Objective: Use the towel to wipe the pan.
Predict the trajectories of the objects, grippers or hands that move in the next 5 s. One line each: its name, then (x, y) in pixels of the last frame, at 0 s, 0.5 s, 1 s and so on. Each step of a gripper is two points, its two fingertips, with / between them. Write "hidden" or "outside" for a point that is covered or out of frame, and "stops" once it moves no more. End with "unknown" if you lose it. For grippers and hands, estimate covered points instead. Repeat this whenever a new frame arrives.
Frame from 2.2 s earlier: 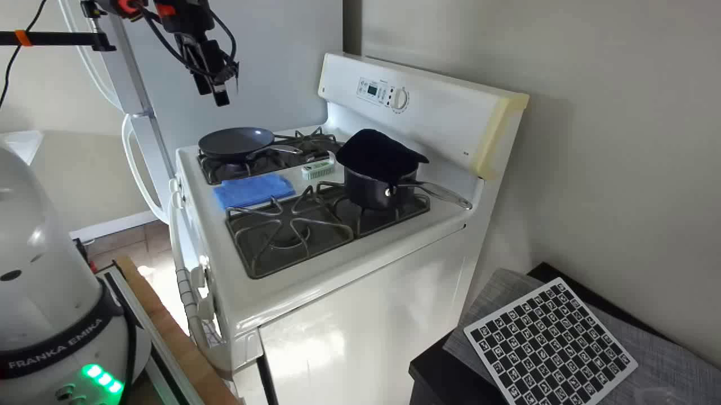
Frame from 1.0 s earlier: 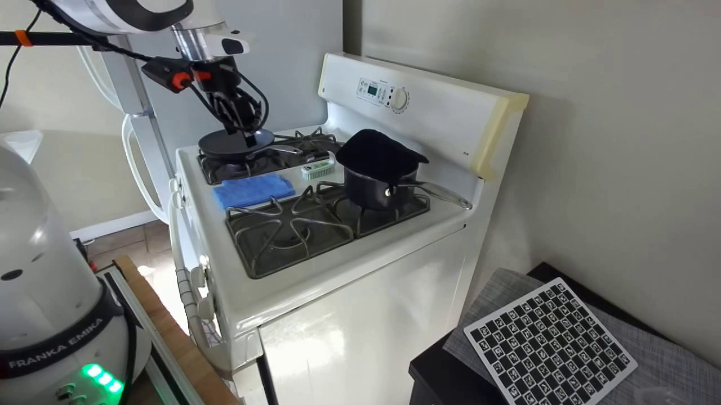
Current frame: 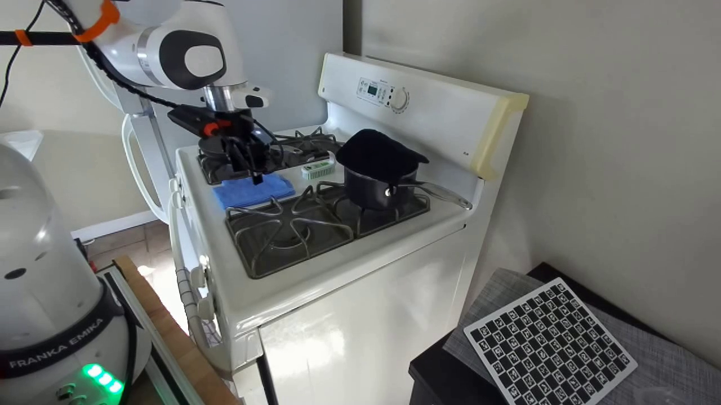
blue towel: (254, 190) (254, 190) (254, 190) (254, 188) (256, 184) (254, 168) (249, 145) (246, 108) (240, 120) (237, 134) (241, 141)
gripper: (259, 183)/(239, 172) (265, 184)/(244, 173) (269, 192)/(245, 183) (270, 196)/(248, 189) (264, 194)/(258, 192) (254, 192)/(254, 192) (253, 151)/(252, 151) (250, 115)/(249, 115) (245, 124)/(244, 123) (242, 134)/(231, 132) (248, 131)/(221, 127)

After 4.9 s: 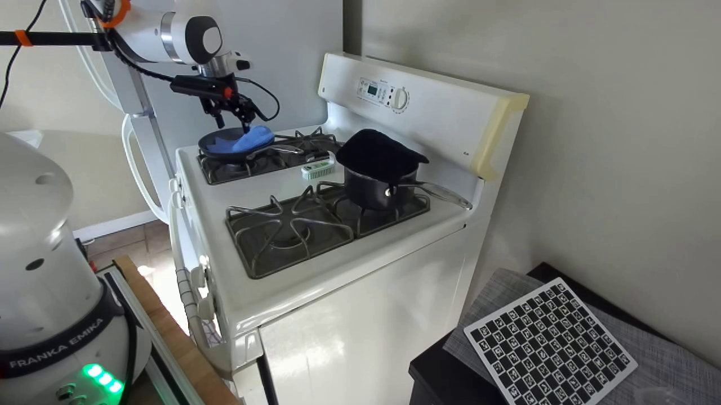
gripper: (247, 132)/(224, 128) (249, 136)/(225, 132) (249, 143)/(243, 142) (250, 150)/(250, 150) (240, 153)/(240, 153) (235, 149)/(235, 149) (242, 142)/(242, 142) (246, 142)/(246, 142) (251, 141)/(251, 141) (239, 136)/(231, 135) (232, 141)/(232, 141)

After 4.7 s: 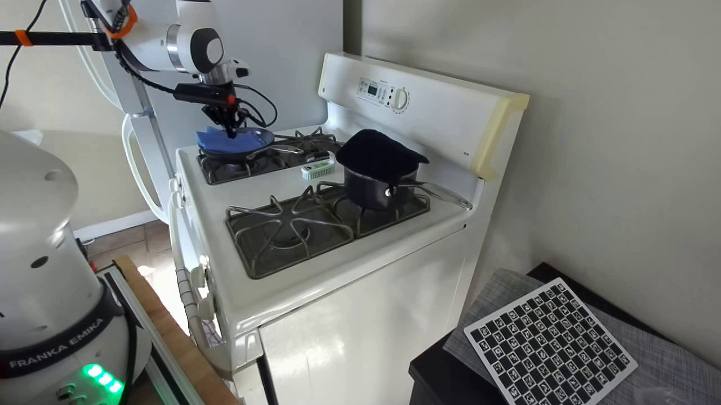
blue towel: (230, 139) (231, 142) (236, 140) (242, 139) (247, 140) (240, 141) (243, 140) stops
gripper: (233, 137)/(233, 137) (233, 147)/(233, 147) (235, 149)/(235, 149) (249, 146)/(249, 146) (252, 147)/(252, 147) (239, 151)/(239, 151) (236, 148)/(236, 148) (245, 143)/(245, 143) (255, 144)/(254, 144) (269, 142)/(251, 143) (273, 145)/(249, 147)

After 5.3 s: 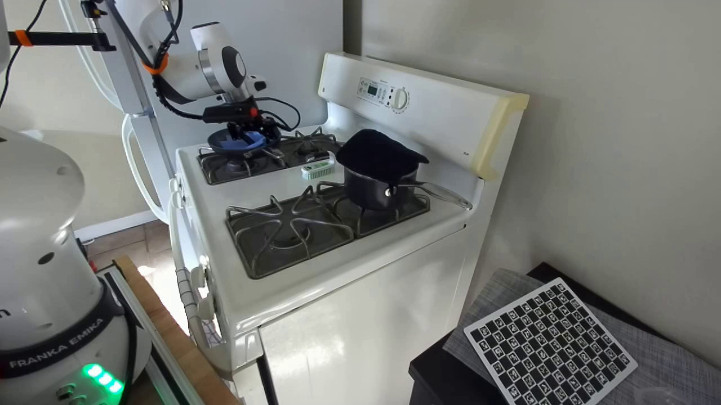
blue towel: (244, 139) (245, 139) (242, 136) (234, 126) (217, 119) (205, 132) (213, 159) (231, 174) (241, 186) (240, 191) (238, 194)
gripper: (270, 149)/(256, 150) (261, 150)/(261, 150) (260, 139)/(260, 139) (246, 127)/(246, 127) (231, 124)/(231, 124) (218, 138)/(218, 138) (226, 168)/(226, 168) (251, 181)/(251, 181) (256, 185)/(256, 185) (258, 190)/(247, 184) (258, 184)/(237, 174)

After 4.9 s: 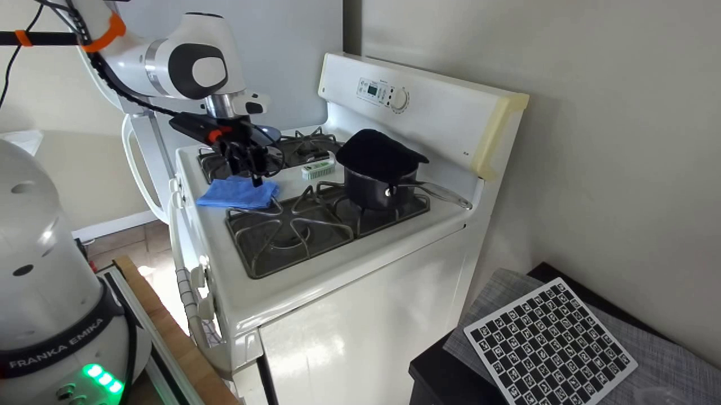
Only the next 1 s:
gripper: (258, 185)/(237, 175) (255, 166)/(232, 158) (258, 122)/(233, 116)

